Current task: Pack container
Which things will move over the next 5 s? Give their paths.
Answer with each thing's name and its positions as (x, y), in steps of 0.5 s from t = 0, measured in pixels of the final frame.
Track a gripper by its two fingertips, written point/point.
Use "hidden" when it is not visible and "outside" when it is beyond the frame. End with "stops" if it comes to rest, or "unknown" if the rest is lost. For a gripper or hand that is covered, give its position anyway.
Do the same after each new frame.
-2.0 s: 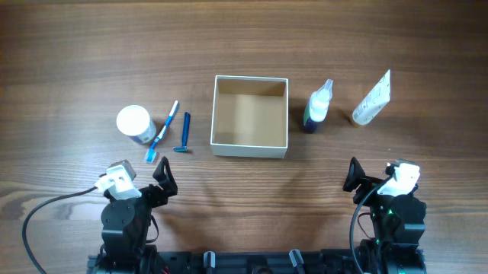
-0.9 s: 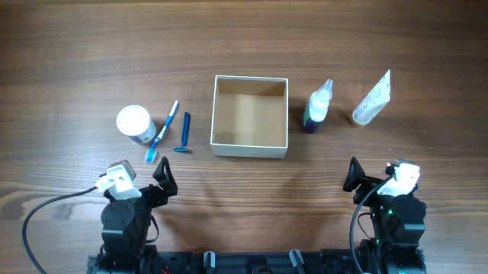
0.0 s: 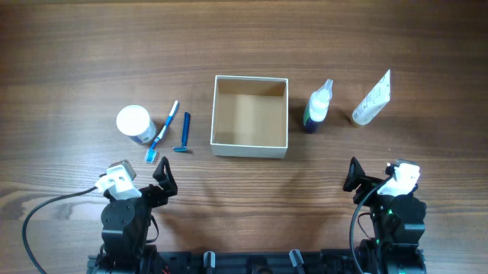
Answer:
pump soap bottle: (317, 107) (317, 107) (317, 107) (317, 107) (317, 107) (317, 107) (318, 108) (320, 107) (307, 102) (272, 103) (254, 119)
right gripper: (354, 158)/(393, 162) (364, 131)/(404, 135) (349, 94)/(380, 103) (320, 67)/(340, 80) (307, 97)/(334, 99) (307, 101)/(331, 105) (310, 102)/(329, 106) (313, 102)/(330, 106) (304, 103)/(319, 98) (277, 105)/(287, 86) (273, 95)/(290, 81)

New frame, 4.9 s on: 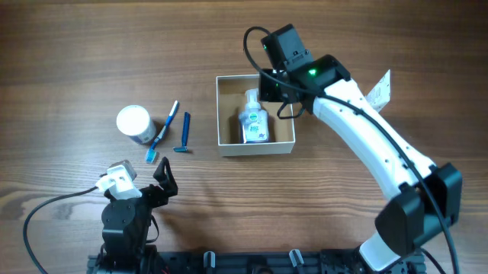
white tube: (373, 101) (373, 101) (373, 101) (373, 102) (362, 100) (311, 87) (298, 87) (284, 87) (278, 88) stops
left gripper: (165, 158)/(125, 161) (165, 158)/(125, 161) (165, 158)/(125, 161) (165, 158)/(125, 161) (165, 158)/(125, 161) (165, 158)/(125, 161) (165, 158)/(125, 161) (165, 158)/(125, 161) (165, 158)/(125, 161) (173, 160)/(133, 161) (171, 144)/(131, 144)
right gripper: (262, 97)/(278, 82) (317, 86)/(342, 78) (363, 82)/(389, 80) (376, 88)/(395, 92) (366, 93)/(376, 93) (324, 96)/(332, 80) (306, 88)/(315, 75) (288, 80)/(298, 71) (348, 71)/(363, 72) (392, 68)/(409, 74) (391, 68)/(407, 74)

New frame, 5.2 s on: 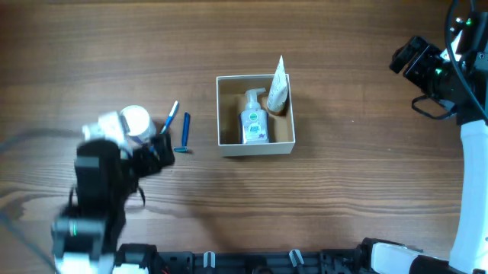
white jar with blue label: (136, 124) (136, 124) (136, 124) (138, 116) (164, 88) (236, 104) hidden hidden hidden (277, 126) (275, 123)
left gripper: (165, 133)/(126, 133) (161, 117)/(130, 104) (153, 121)/(124, 109) (153, 120)/(126, 105) (180, 100)/(155, 78) (253, 122)/(237, 95) (272, 136)/(261, 108) (271, 134)/(260, 105) (277, 136)/(266, 107) (287, 144)/(274, 114) (284, 141)/(272, 110)

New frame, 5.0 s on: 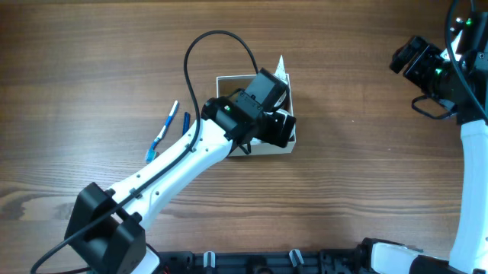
pump soap bottle: (254, 119) (254, 119) (237, 99) (239, 103) (241, 111) (243, 116) stops
white tube: (278, 88) (279, 87) (273, 84) (270, 82) (273, 82) stops
blue and white toothbrush: (162, 132) (162, 132) (162, 132) (162, 132) (162, 132) hidden (162, 132) (162, 132) (161, 133) (166, 128) (183, 114)
white cardboard box: (255, 115) (255, 115) (247, 108) (243, 105) (250, 109) (255, 113) stops
left gripper: (284, 141)/(272, 110) (285, 143)/(273, 113) (269, 139)/(263, 110) (260, 135)/(255, 104) (260, 134)/(255, 101) (235, 120)/(222, 88) (180, 115)/(164, 95) (170, 125)/(158, 113) (168, 126)/(159, 118) (171, 122)/(165, 118) (187, 110)/(180, 106)

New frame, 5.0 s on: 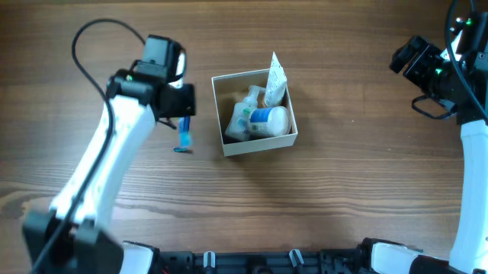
blue and white toothbrush: (184, 113) (234, 98) (234, 105) (234, 109) stops
blue razor: (185, 133) (185, 133) (185, 133) (187, 129) (193, 120) (200, 111) (216, 108) (240, 115) stops
left gripper: (188, 109)/(181, 105) (239, 100)/(232, 96) (215, 106)/(203, 97) (201, 110)/(187, 98) (204, 108)/(193, 99) (207, 106)/(198, 100) (217, 105)/(209, 98) (230, 105)/(218, 92) (207, 103)/(182, 93) (184, 101)/(147, 94) (172, 111)/(129, 107)

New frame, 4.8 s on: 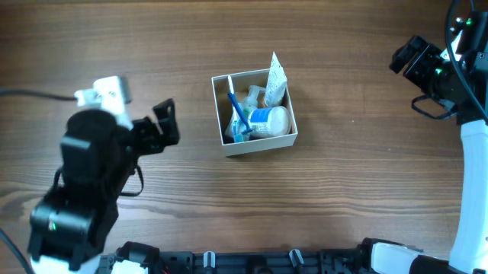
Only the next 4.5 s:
left gripper: (170, 100)/(126, 95) (175, 128)/(134, 126) (181, 156)/(142, 156) (181, 160)/(142, 161) stops
right gripper: (391, 68)/(407, 75) (391, 68)/(407, 75) (391, 68)/(407, 75) (391, 68)/(407, 75) (391, 68)/(407, 75) (384, 86)/(401, 97) (369, 137)/(416, 142) (363, 142)/(407, 146) (356, 147)/(399, 151) (350, 151)/(390, 156)

